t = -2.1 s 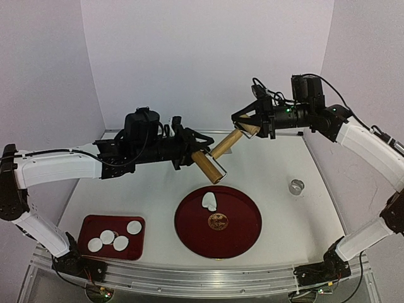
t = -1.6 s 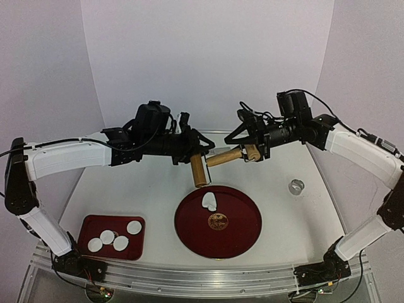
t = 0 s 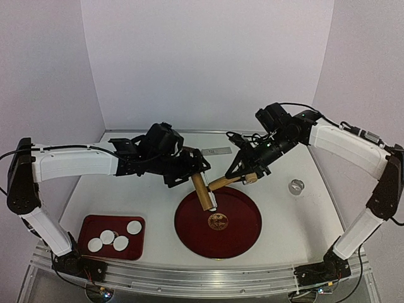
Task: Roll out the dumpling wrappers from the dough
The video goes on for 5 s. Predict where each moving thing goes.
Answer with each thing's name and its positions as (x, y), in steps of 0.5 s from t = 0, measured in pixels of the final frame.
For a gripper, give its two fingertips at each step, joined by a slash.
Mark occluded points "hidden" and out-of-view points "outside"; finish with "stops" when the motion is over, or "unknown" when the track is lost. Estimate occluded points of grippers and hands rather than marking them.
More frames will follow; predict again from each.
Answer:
wooden dough roller: (221, 188) (220, 196) (225, 191) (232, 194) (230, 190) (227, 189) (225, 190) (223, 192) (220, 193) (218, 194) (216, 192)
left gripper: (210, 167)/(199, 173) (210, 183)/(199, 188) (210, 172)/(190, 184) (211, 162)/(191, 177) (195, 185)/(179, 194) (187, 197)/(175, 203) (187, 200)/(178, 205) (186, 204)/(180, 208) stops
right gripper: (225, 175)/(232, 181) (223, 186)/(230, 189) (227, 181)/(234, 184) (232, 184)/(239, 187) (231, 179)/(238, 183) (229, 178)/(236, 181) (226, 180)/(233, 183) (224, 182)/(231, 185) (222, 183)/(229, 187) (220, 184)/(227, 187) (216, 182)/(223, 185)

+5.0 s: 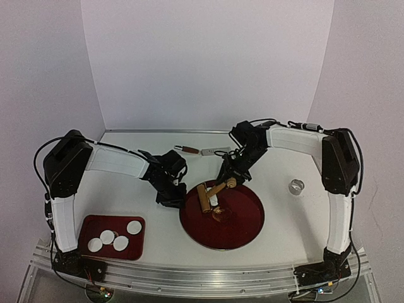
wooden dough roller: (215, 193) (223, 175) (225, 186) (225, 188) (225, 188) (224, 189) (223, 189) (226, 191) (230, 192) (235, 192) (239, 194)
round red plate: (222, 215) (222, 215) (222, 214) (224, 213) (225, 213) (226, 213) (226, 213) (228, 214) (229, 214) stops
white dough lump: (211, 197) (210, 197) (210, 196) (210, 196) (212, 197) (212, 198) (213, 198) (215, 199) (218, 199) (221, 199) (225, 199)
left gripper: (186, 204)/(181, 208) (184, 200)/(176, 202) (186, 203)/(180, 205) (190, 203)/(184, 205) (192, 203)/(186, 206) (193, 203)/(186, 206) (193, 203)/(186, 206) (194, 203)/(188, 207) stops
right gripper: (216, 183)/(223, 186) (224, 166)/(231, 169) (225, 176)/(232, 179) (225, 178)/(232, 181) (225, 179)/(232, 182) (225, 180)/(232, 183) (223, 180)/(230, 183) (228, 181)/(235, 185) (232, 183)/(239, 186) (237, 184)/(244, 187) (241, 185)/(248, 188)

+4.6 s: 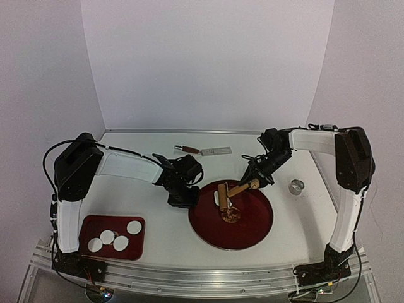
wooden dough roller: (236, 193) (240, 194) (244, 195) (247, 196) (250, 196) (255, 198) (271, 202) (270, 195) (263, 197) (250, 200) (247, 201)
round red plate: (231, 215) (231, 215) (231, 215) (231, 215) (230, 215) (229, 216) (226, 225) (229, 229) stops
white dough lump: (222, 199) (226, 199) (228, 199) (231, 199) (232, 199) (223, 199) (225, 206) (231, 211) stops
left gripper: (196, 205)/(190, 208) (196, 205)/(190, 208) (196, 205)/(190, 208) (196, 205)/(190, 208) (195, 206)/(189, 209) (194, 206)/(187, 209) (192, 205)/(186, 209) (199, 216)/(191, 216) (192, 216)/(178, 220) (191, 223)/(181, 227) (192, 224)/(186, 227)
right gripper: (238, 184)/(245, 187) (243, 185)/(250, 189) (246, 186)/(253, 190) (249, 187)/(256, 191) (252, 188)/(259, 191) (257, 190)/(264, 193) (271, 192)/(278, 195) (272, 184)/(280, 187) (265, 184)/(272, 188) (251, 189)/(258, 191) (247, 189)/(254, 192)

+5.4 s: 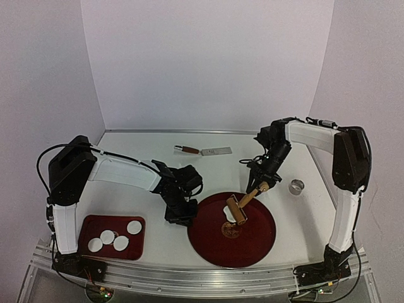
wooden dough roller: (246, 203) (246, 204) (245, 205) (243, 206) (241, 207) (239, 208) (237, 209) (235, 209) (230, 212) (222, 216) (227, 215)
white dough lump: (232, 213) (232, 214) (231, 214) (230, 215) (229, 215) (227, 215) (226, 215) (225, 215) stops
right gripper: (246, 191)/(254, 194) (246, 193)/(253, 196) (244, 195)/(252, 197) (243, 195)/(250, 198) (241, 196)/(249, 198) (239, 197)/(247, 199) (237, 198)/(245, 200) (235, 198)/(243, 201) (231, 200)/(239, 203) (223, 205)/(231, 207) (227, 203)/(235, 205)

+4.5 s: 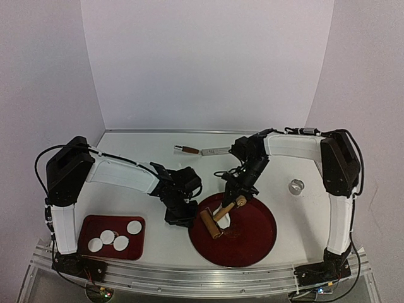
wooden dough roller: (222, 217) (227, 214) (232, 205) (237, 204) (237, 206) (230, 209) (236, 208) (241, 206) (244, 206) (249, 205) (254, 202)
white dough lump: (222, 216) (223, 215) (223, 214) (224, 216) (226, 215) (222, 216) (225, 216) (227, 215) (228, 215) stops
right gripper: (223, 205)/(230, 207) (228, 203)/(235, 205) (232, 193)/(239, 196) (235, 194)/(242, 195) (235, 195)/(243, 197) (230, 199)/(237, 201) (235, 197)/(243, 199) (241, 196)/(249, 198) (244, 196)/(252, 198) (248, 195)/(256, 197) (254, 192)/(262, 194)

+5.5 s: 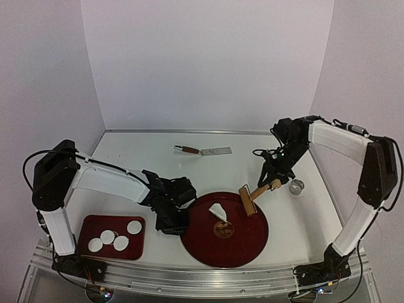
wooden dough roller: (258, 196) (257, 196) (239, 203) (230, 210) (226, 211) (224, 210) (226, 211) (231, 214) (223, 210) (222, 210) (218, 208)
left gripper: (187, 231)/(181, 235) (191, 205)/(177, 209) (193, 198)/(178, 197) (192, 201)/(180, 199) (190, 206)/(180, 205) (188, 210)/(183, 210) stops
right gripper: (258, 185)/(266, 188) (259, 185)/(266, 191) (244, 194)/(249, 200) (235, 202)/(240, 207) (231, 203)/(236, 209) (228, 202)/(233, 208) (231, 204)/(236, 210) (235, 206)/(240, 212) (227, 202)/(232, 208) (226, 202)/(231, 208) (223, 200)/(228, 206)

